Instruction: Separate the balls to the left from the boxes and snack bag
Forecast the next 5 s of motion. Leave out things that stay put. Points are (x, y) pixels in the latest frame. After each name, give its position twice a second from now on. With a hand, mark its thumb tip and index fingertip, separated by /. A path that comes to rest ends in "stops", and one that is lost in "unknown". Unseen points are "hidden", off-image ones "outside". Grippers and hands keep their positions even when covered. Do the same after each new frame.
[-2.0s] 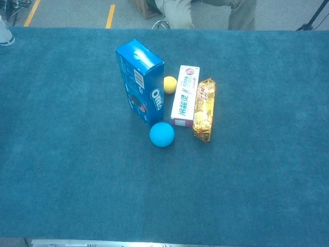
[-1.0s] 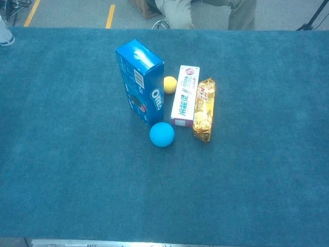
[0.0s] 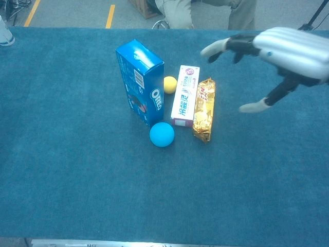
blue Oreo box: (141, 83) (141, 83) (141, 83) (144, 82) (155, 78) (162, 79) (155, 83) (153, 84) (153, 84) (153, 84) (149, 82)
right robot hand: (241, 109)/(202, 54) (193, 134)/(142, 88) (156, 150)/(104, 112) (153, 152)/(107, 119) (163, 148)/(121, 116) (171, 133)/(132, 96) (181, 101)/(146, 56) (187, 77)/(153, 31) (186, 85)/(155, 44) (184, 87)/(154, 51) (177, 85)/(155, 54)

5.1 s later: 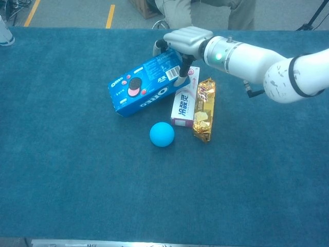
blue Oreo box: (149, 82) (148, 67) (211, 51) (257, 52) (257, 55) (241, 75) (236, 94) (235, 99) stops
right robot hand: (175, 85)/(155, 55) (181, 72)/(156, 35) (245, 61)/(224, 20) (288, 63)/(271, 23) (288, 67)/(272, 26) (272, 86)/(254, 47) (270, 97)/(248, 58) (270, 81)/(248, 36) (255, 62)/(235, 21) (222, 77)/(193, 46) (189, 112)/(149, 84)

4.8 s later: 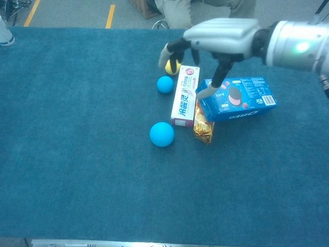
large blue ball: (162, 134) (162, 134) (162, 134) (162, 134) (160, 133) (152, 127) (142, 120) (142, 120) (145, 122) stops
right robot hand: (198, 96)/(160, 65) (175, 135)/(133, 112) (171, 149)/(134, 130) (173, 146)/(141, 129) (169, 143)/(143, 128) (155, 137)/(133, 120) (133, 127)/(113, 110) (130, 108)/(109, 87) (153, 85)/(139, 56) (154, 59)/(157, 33) (160, 59)/(167, 34)

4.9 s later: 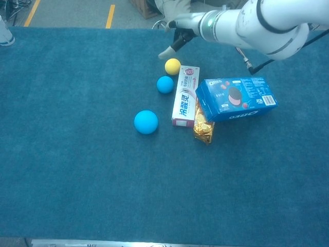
blue Oreo box: (235, 99) (235, 99) (235, 99) (235, 99) (235, 99) (235, 99) (235, 99) (235, 99) (236, 99) (244, 104) (251, 110)
yellow ball: (173, 66) (173, 66) (161, 75) (151, 84) (141, 95) (137, 98) (132, 104) (129, 109) (126, 114) stops
small blue ball: (165, 84) (165, 84) (164, 90) (158, 101) stops
right robot hand: (159, 57)/(166, 30) (165, 70)/(172, 48) (152, 78)/(158, 57) (141, 85)/(147, 64) (131, 93)/(135, 71) (131, 80)/(132, 56) (190, 68)/(166, 22) (196, 89)/(174, 45) (203, 110)/(183, 69) (223, 118)/(200, 77) (239, 127)/(214, 85)

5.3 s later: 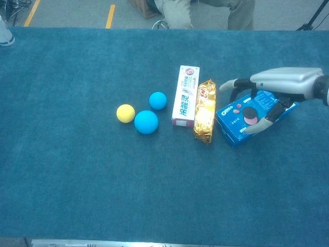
yellow ball: (126, 114) (126, 114) (126, 114) (126, 114) (126, 114) (126, 114) (126, 114) (126, 114) (127, 114) (118, 108) (89, 100)
right robot hand: (246, 132)/(221, 90) (256, 88)/(231, 33) (280, 54)/(252, 0) (287, 53)/(260, 0) (293, 55)/(266, 0) (300, 67)/(278, 1) (313, 81)/(298, 10) (321, 86)/(307, 16) (324, 87)/(311, 18) (324, 87)/(311, 18) (321, 87)/(308, 18)
left robot hand: outside outside (12, 113)/(31, 74) (50, 110)/(74, 79) (75, 111)/(96, 91) (86, 115)/(104, 96) (102, 118)/(119, 100) (114, 119)/(129, 103) (120, 120)/(133, 106) (112, 114)/(123, 100) (83, 105)/(94, 91)

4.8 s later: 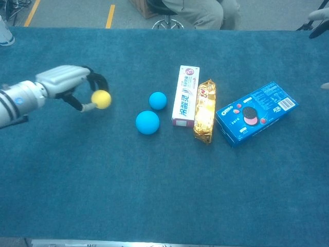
yellow ball: (101, 99) (69, 100) (69, 103) (69, 104) hidden (68, 104) (68, 104) (68, 104) (68, 104) (68, 104) hidden
large blue ball: (148, 122) (148, 122) (148, 122) (148, 122) (148, 122) (148, 122) (148, 122) (148, 122) (149, 127) (146, 123) (132, 111)
right robot hand: (322, 86)/(309, 17) (319, 88)/(307, 19) (323, 89)/(310, 19) (320, 88)/(306, 19) (322, 90)/(310, 22) (327, 91)/(314, 23) (328, 92)/(320, 23) (328, 93)/(323, 23) (328, 94)/(326, 24) stops
left robot hand: (96, 105)/(107, 91) (64, 105)/(76, 92) (64, 106)/(79, 88) (78, 107)/(96, 84) (107, 123)/(129, 99) (128, 128)/(149, 107) (136, 129)/(156, 110) (139, 131)/(157, 112) (145, 133)/(161, 115) (142, 130)/(157, 113) (127, 118)/(142, 101)

